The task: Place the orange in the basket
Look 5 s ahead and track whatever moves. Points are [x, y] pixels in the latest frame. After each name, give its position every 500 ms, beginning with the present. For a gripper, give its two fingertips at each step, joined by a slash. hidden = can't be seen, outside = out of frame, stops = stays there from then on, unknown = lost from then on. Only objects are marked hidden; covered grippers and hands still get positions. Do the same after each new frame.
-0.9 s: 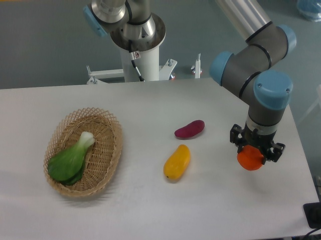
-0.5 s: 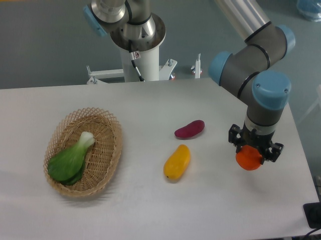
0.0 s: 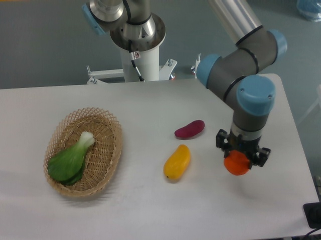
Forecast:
orange: [237, 163] [209, 172] [165, 176] [123, 178] [90, 170] [91, 175] stops
gripper: [250, 167]/[227, 157] [221, 174]/[198, 165] [180, 177]/[160, 167] [133, 182]/[115, 170] [100, 177]/[85, 162] [89, 178]/[73, 160] [92, 176]/[75, 157] [145, 173]/[122, 158] [203, 163]/[177, 151] [257, 155]/[229, 142] [268, 155]/[241, 139]

